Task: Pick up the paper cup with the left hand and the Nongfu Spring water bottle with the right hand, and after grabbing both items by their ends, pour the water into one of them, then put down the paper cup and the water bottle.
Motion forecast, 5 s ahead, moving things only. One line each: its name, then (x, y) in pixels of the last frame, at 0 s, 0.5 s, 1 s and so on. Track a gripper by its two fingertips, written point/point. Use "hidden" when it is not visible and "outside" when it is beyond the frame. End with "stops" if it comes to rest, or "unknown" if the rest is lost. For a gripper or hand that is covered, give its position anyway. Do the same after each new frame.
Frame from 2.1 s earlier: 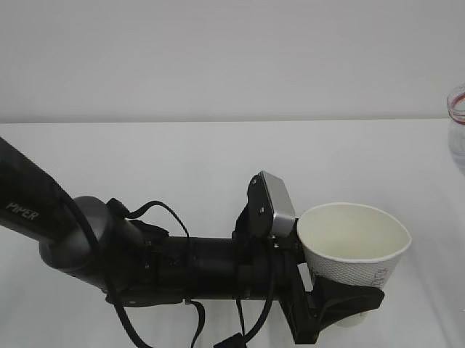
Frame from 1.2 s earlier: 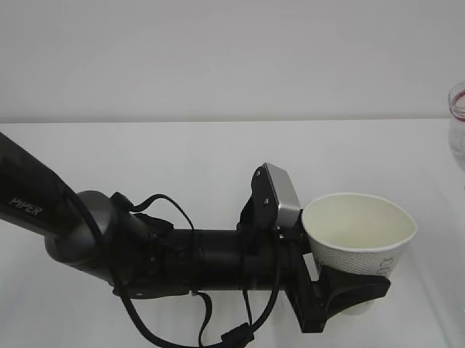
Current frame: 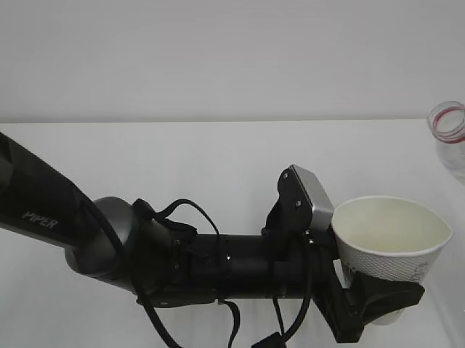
clear plastic water bottle: (453, 145) (450, 157) (446, 169) (443, 167) (442, 171) (442, 170) (441, 171) stops

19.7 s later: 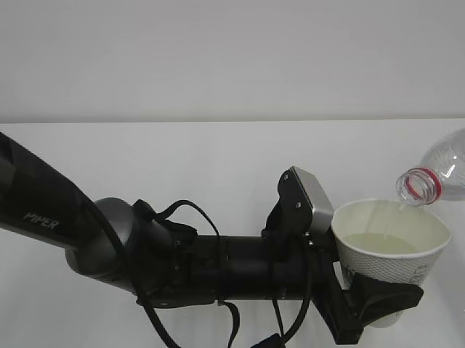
white paper cup: (389, 258) (389, 258) (389, 258) (389, 258) (389, 259) (389, 259) (389, 258) (390, 256) (390, 256) (388, 251) (386, 248)
clear plastic water bottle: (442, 168) (442, 168) (442, 169) (442, 169) (442, 168) (443, 163) (445, 154) (449, 137) (456, 117) hidden hidden
robot's left gripper: (386, 251)/(415, 291) (386, 251)/(415, 291) (386, 251)/(415, 291) (386, 251)/(415, 291) (386, 251)/(415, 291) (385, 253)/(414, 292) (386, 251)/(415, 291) (388, 250)/(417, 290) (387, 249)/(417, 288) (384, 241)/(414, 277) (383, 241)/(414, 277)

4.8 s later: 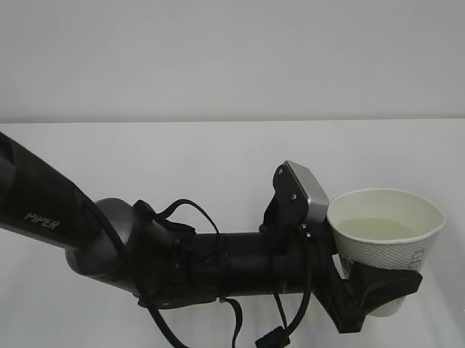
clear plastic water bottle: hidden hidden (459, 154) (451, 151) (446, 158) (443, 161) (440, 160) (438, 160) (436, 160) (435, 159) (434, 157)
robot's right gripper: outside outside (461, 138)/outside (439, 144)/outside (423, 170)/(455, 168) (417, 181)/(448, 180) (408, 176)/(437, 175) (405, 177)/(435, 177) (401, 178)/(435, 177) (399, 175)/(439, 174) (398, 174)/(439, 173)

